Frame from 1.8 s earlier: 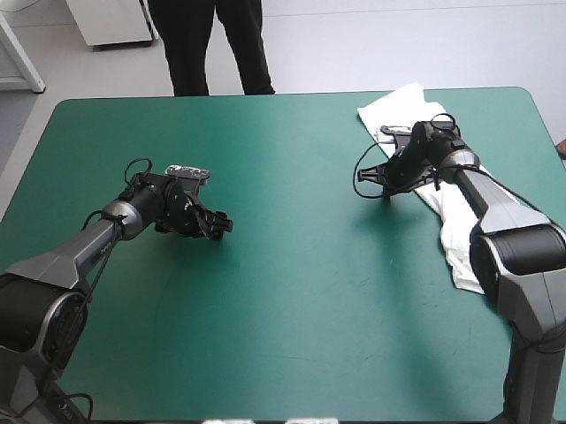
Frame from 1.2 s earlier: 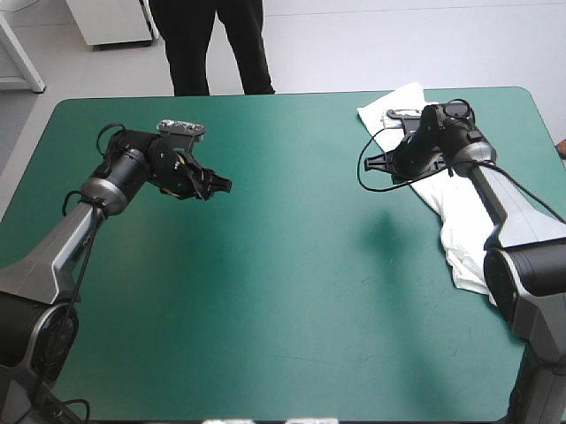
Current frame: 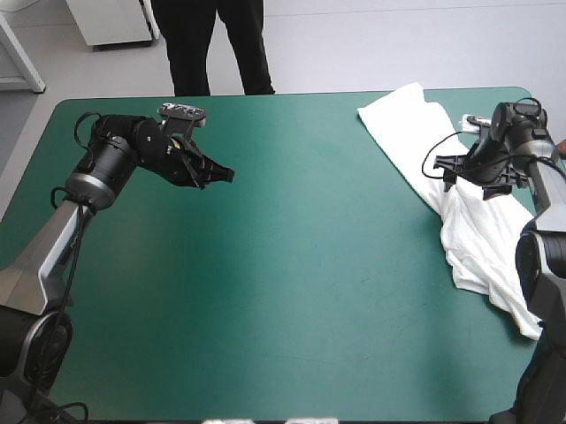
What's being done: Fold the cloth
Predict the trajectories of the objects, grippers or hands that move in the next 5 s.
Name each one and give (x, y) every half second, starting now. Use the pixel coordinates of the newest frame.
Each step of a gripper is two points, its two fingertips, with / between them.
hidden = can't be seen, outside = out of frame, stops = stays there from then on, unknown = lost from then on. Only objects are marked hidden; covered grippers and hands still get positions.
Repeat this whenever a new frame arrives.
white T-shirt: (454, 200) (454, 200) (407, 203) (343, 239) (297, 271) (290, 279) stops
left gripper: (194, 185)/(200, 187) (194, 185)/(201, 187) (195, 185)/(201, 186) (195, 185)/(201, 186) (195, 185)/(201, 186) (191, 187)/(201, 188) (189, 187)/(207, 190) (191, 192)/(221, 198) (198, 200)/(227, 207) (206, 207)/(223, 212) (211, 208)/(222, 212)
right gripper: (447, 191)/(486, 199) (451, 199)/(469, 202) (365, 217)/(372, 217) (290, 269)/(296, 266) (239, 315)/(252, 306) (256, 306)/(281, 290) (333, 285)/(365, 272) (396, 288)/(430, 283) (422, 294)/(456, 293) (430, 297)/(463, 297) (413, 307)/(443, 306)

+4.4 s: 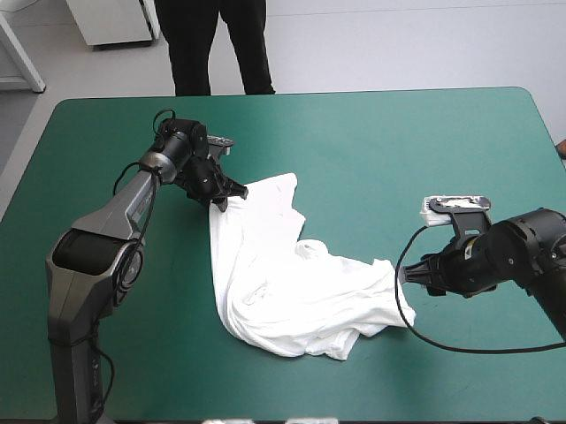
white T-shirt: (289, 278) (289, 278) (288, 278) (288, 278) (294, 256) (290, 191) (285, 165) (284, 211) (291, 239) (304, 245) (304, 245)
left gripper: (205, 207)/(223, 212) (210, 208)/(222, 212) (215, 209)/(222, 211) (217, 209)/(222, 211) (203, 179)/(209, 181) (134, 93)/(142, 95) (53, 29)/(62, 31) (111, 76)/(119, 78) (179, 132)/(186, 134) (211, 166)/(217, 168) (199, 168)/(217, 170)
right gripper: (432, 295)/(467, 295) (416, 305)/(446, 304) (400, 315)/(426, 313) (393, 319)/(407, 318) (404, 284)/(411, 284) (452, 162)/(460, 161) (518, 62)/(527, 60) (460, 129)/(469, 127) (412, 176)/(419, 176) (407, 173)/(414, 174) (395, 176)/(419, 179)

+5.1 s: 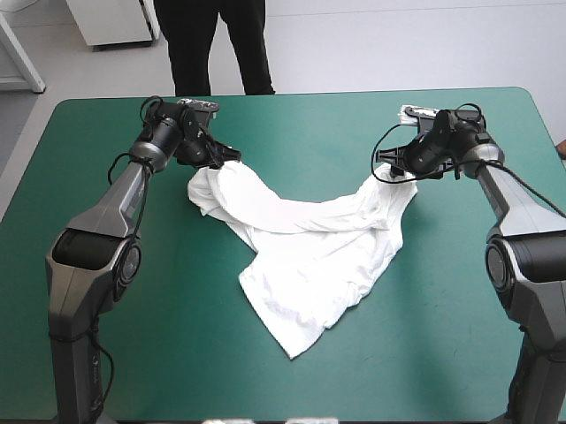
white T-shirt: (304, 245) (304, 242) (304, 242) (304, 242) (304, 242) (304, 242) (302, 242) (302, 242) (302, 242) (302, 242) (302, 229)
left gripper: (196, 168)/(217, 170) (189, 148)/(216, 151) (200, 188)/(227, 193) (211, 230)/(238, 237) (222, 265)/(249, 274) (230, 273)/(254, 284) (241, 281)/(248, 285) (242, 282)/(249, 285) (242, 282)/(249, 285) (242, 282)/(249, 285) (235, 259)/(241, 263)
right gripper: (393, 177)/(419, 179) (400, 165)/(430, 169) (415, 176)/(447, 179) (430, 187)/(463, 190) (442, 195)/(476, 199) (442, 195)/(476, 199) (435, 192)/(468, 195) (409, 183)/(441, 185) (405, 192)/(433, 192) (403, 194)/(422, 195) (408, 185)/(415, 186)

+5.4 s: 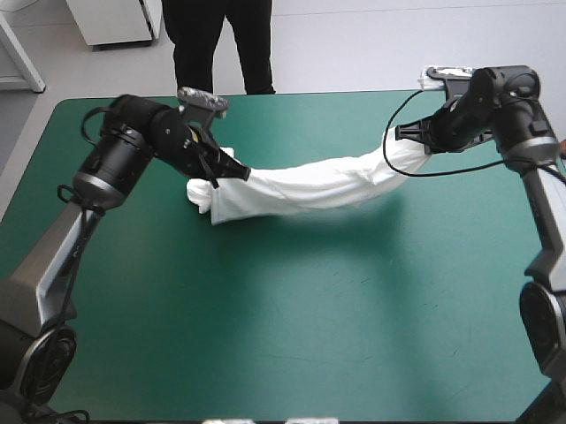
white T-shirt: (305, 181) (308, 131) (283, 124) (285, 167) (299, 219) (294, 229) stops
left gripper: (210, 180)/(217, 183) (173, 45)/(180, 47) (75, 2)/(84, 5) (122, 53)/(130, 56) (205, 139)/(212, 142) (217, 169)/(227, 171) (208, 162)/(229, 166) (185, 146)/(211, 149) (171, 179)/(198, 183) (164, 240)/(192, 245) (167, 274)/(199, 281)
right gripper: (426, 153)/(433, 154) (468, 95)/(476, 96) (544, 5)/(553, 4) (499, 62)/(507, 62) (429, 148)/(436, 149) (401, 169)/(413, 170) (398, 168)/(423, 170) (409, 156)/(439, 158) (418, 151)/(449, 154) stops

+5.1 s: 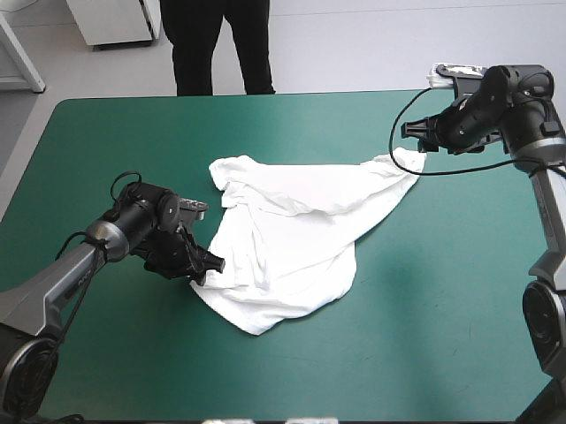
white T-shirt: (294, 229) (294, 229) (294, 229) (294, 229) (294, 227) (315, 202) (328, 166) (327, 134) (346, 214) (352, 238) (351, 239)
left gripper: (168, 278)/(200, 285) (178, 280)/(202, 286) (189, 282)/(203, 287) (199, 284)/(205, 287) (199, 284)/(205, 287) (195, 215)/(201, 218) outside outside (195, 124)/(203, 126) (217, 157)/(223, 159) (212, 169)/(227, 172)
right gripper: (421, 152)/(452, 155) (412, 165)/(441, 166) (404, 177)/(431, 178) (395, 190)/(420, 189) (397, 181)/(411, 180) (411, 146)/(418, 146) outside outside (476, 160)/(484, 161) (435, 168)/(443, 169) (417, 168)/(433, 171)

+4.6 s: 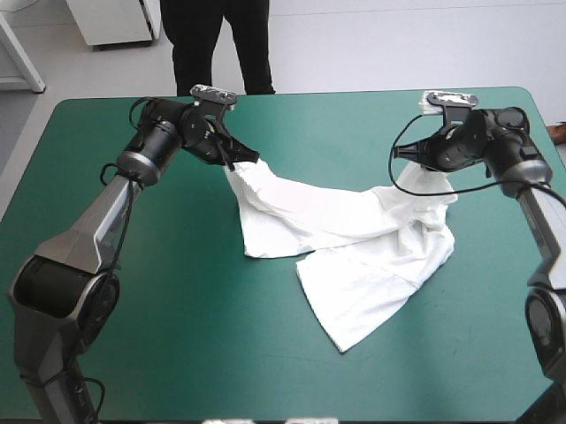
left gripper: (222, 164)/(228, 166) (209, 170)/(226, 173) (197, 169)/(224, 173) (191, 144)/(219, 149) (196, 169)/(225, 174) (203, 195)/(231, 200) (216, 225)/(244, 230) (228, 254)/(257, 261) (233, 254)/(252, 259) (237, 254)/(246, 258) (239, 254)/(244, 257)
right gripper: (426, 170)/(433, 170) (415, 168)/(433, 171) (407, 163)/(436, 168) (419, 148)/(451, 153) (431, 154)/(467, 159) (441, 158)/(480, 164) (441, 159)/(480, 165) (441, 160)/(480, 166) (442, 193)/(481, 197) (444, 227)/(481, 228) (440, 242)/(475, 244)

